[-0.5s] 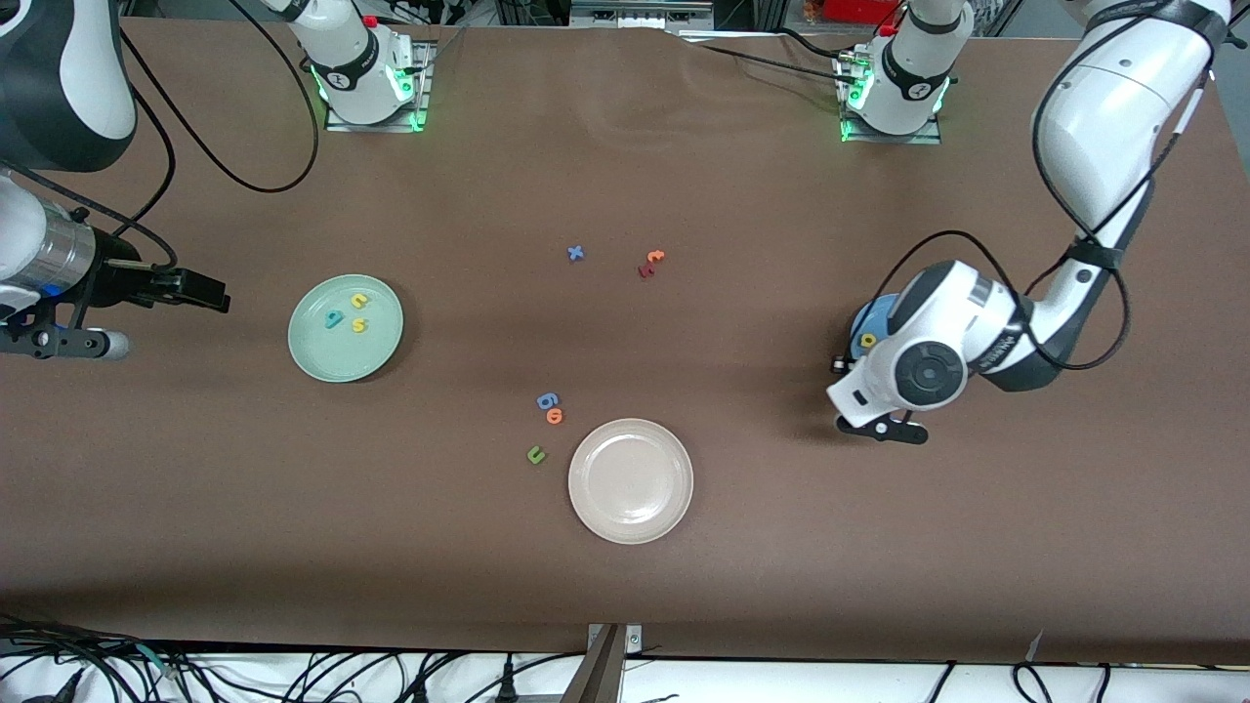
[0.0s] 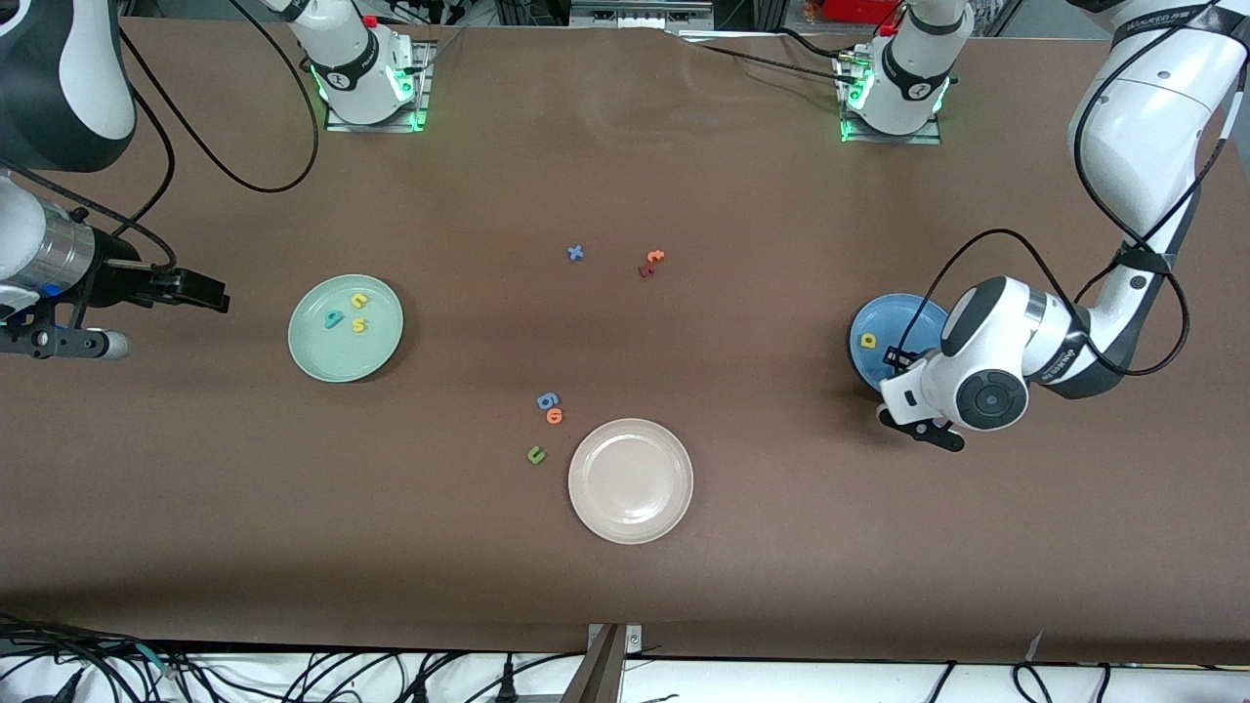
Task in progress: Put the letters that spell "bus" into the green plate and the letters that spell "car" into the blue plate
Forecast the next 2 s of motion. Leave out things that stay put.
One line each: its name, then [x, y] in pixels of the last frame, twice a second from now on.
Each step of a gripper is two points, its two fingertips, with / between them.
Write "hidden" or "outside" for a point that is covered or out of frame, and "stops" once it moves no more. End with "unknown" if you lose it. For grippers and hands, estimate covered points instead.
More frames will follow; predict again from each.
robot's left gripper: [900, 358]/[930, 369] [933, 355]/[991, 371] [977, 330]/[1044, 340] [1035, 288]/[1110, 286] [1022, 275]/[1099, 274]

